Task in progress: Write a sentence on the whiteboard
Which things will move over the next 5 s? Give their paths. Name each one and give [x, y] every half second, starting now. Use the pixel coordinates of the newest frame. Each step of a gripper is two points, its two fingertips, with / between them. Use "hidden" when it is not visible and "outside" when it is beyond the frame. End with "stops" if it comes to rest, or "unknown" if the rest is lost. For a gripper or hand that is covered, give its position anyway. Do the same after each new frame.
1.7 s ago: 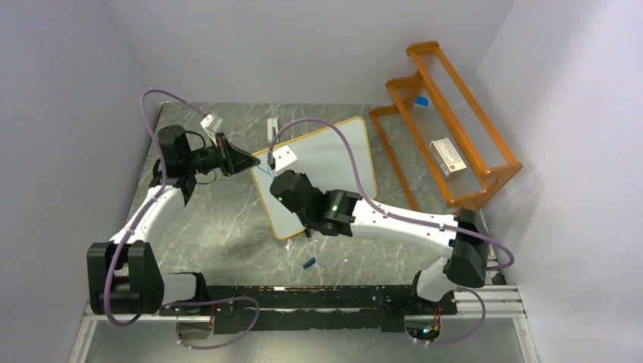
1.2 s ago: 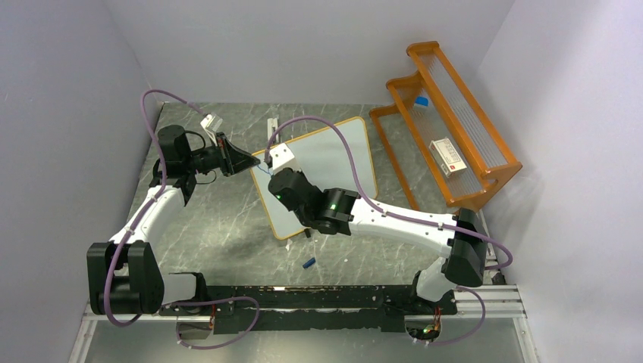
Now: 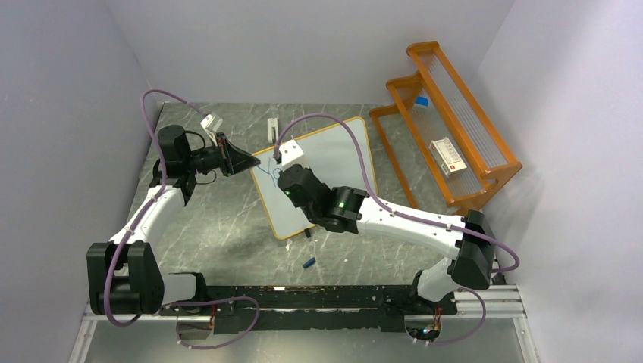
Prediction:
robot's right gripper: [294, 182]/[297, 180] [294, 182]/[297, 181] [296, 187]/[299, 186] [299, 192]/[302, 190] [301, 192]/[304, 191] [304, 189]/[306, 188] [302, 180]/[304, 178] [301, 179]/[303, 177] [304, 185]/[306, 183] [306, 189]/[308, 187] [308, 190]/[310, 189]

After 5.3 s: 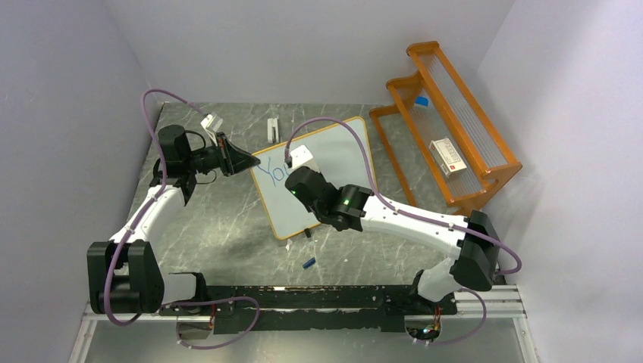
white marker pen: hidden [305, 180] [307, 179] [295, 175] [297, 183] [296, 190] [295, 188] [295, 184] [295, 183] stops
robot's left gripper: [259, 161]/[259, 161] [257, 160]/[263, 165] [232, 142]/[250, 144] [261, 164]/[271, 160] [290, 167]/[293, 165] [288, 172]/[288, 171] [280, 166]/[280, 165] stops
robot's right gripper: [309, 190]/[311, 189] [311, 188]/[314, 186] [309, 185]/[312, 184] [295, 181]/[298, 179] [290, 183]/[292, 181] [291, 190]/[298, 186] [291, 185]/[303, 177] [288, 186]/[295, 182] [289, 184]/[294, 181] stops

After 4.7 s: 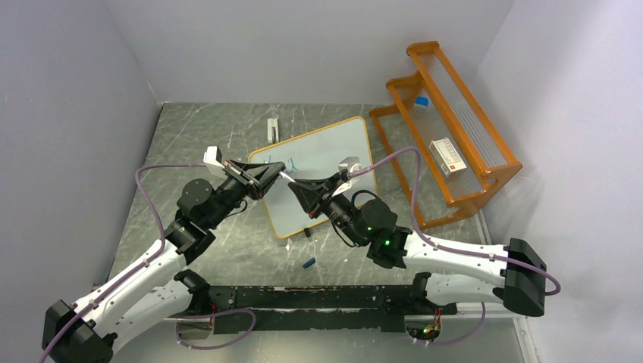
white marker pen: [295, 183] [297, 175] [316, 179] [316, 177] [313, 174] [311, 171] [309, 169] [307, 167] [307, 169] [307, 171] [312, 169]
robot's left gripper: [283, 164]/[283, 163] [270, 163]/[273, 155] [249, 139]/[266, 137] [243, 143]/[255, 145] [257, 151]/[262, 154] [262, 155]/[262, 156] stops
robot's right gripper: [290, 182]/[292, 180] [303, 179]/[306, 178] [317, 181]/[320, 180] [319, 181]/[321, 179] [316, 176]/[319, 175] [311, 174]/[314, 173] [310, 172]/[313, 171] [308, 169]/[311, 168] [308, 170]/[311, 168] [308, 174]/[310, 172] [315, 171]/[317, 170]

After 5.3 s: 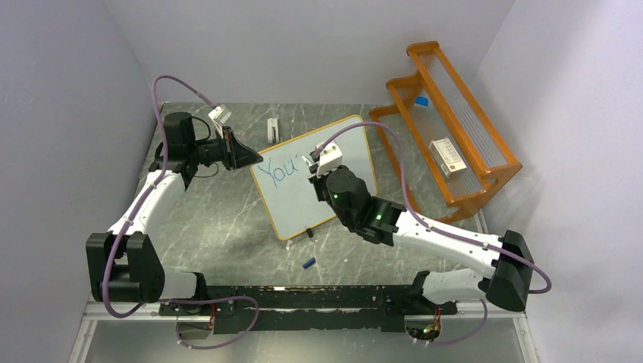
robot's right gripper: [313, 170]/[316, 169] [312, 170]/[315, 169] [315, 176]/[318, 174] [317, 181]/[320, 180] [318, 183]/[321, 181] [317, 180]/[320, 179] [318, 173]/[321, 172] [316, 175]/[319, 173] [316, 174]/[319, 172] [318, 169]/[320, 168] [321, 170]/[324, 169]

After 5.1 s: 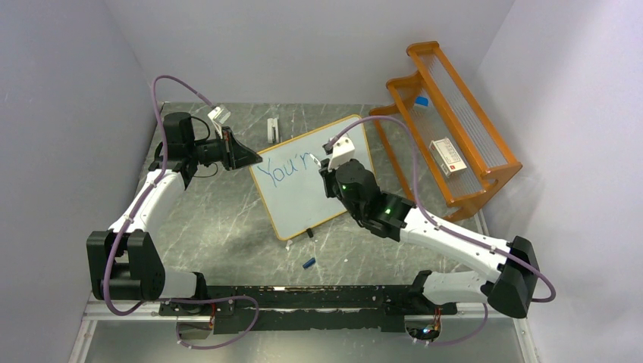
robot's right gripper: [322, 169]/[325, 168] [324, 175]/[327, 174] [325, 174]/[328, 173] [328, 172]/[331, 171] [326, 167]/[329, 166] [323, 167]/[325, 166] [322, 172]/[325, 170] [325, 177]/[327, 176] [329, 180]/[332, 178] [330, 179]/[333, 177] [337, 174]/[340, 173]

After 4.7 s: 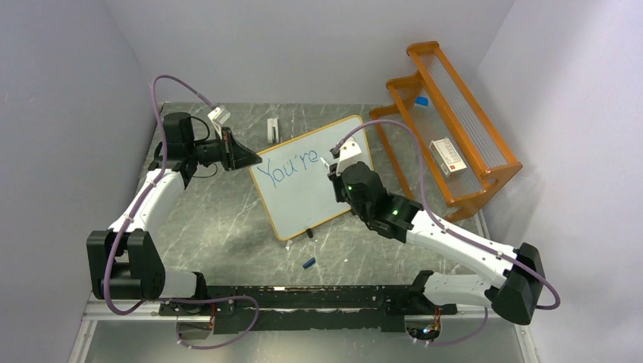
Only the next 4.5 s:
white marker pen: [331, 169] [334, 172] [336, 175] [330, 177] [321, 181] [318, 183] [317, 183] hidden hidden hidden
robot's left gripper: [260, 159]/[260, 159] [260, 159]/[260, 159] [255, 156]/[260, 160] [233, 131]/[252, 144] [286, 156]/[297, 182] [302, 168]/[306, 184] [306, 182]/[306, 184] stops
robot's right gripper: [333, 176]/[336, 175] [337, 176]/[340, 175] [339, 179]/[341, 178] [334, 181]/[337, 180] [323, 185]/[325, 183] [318, 189]/[320, 187] [316, 183]/[318, 182] stops

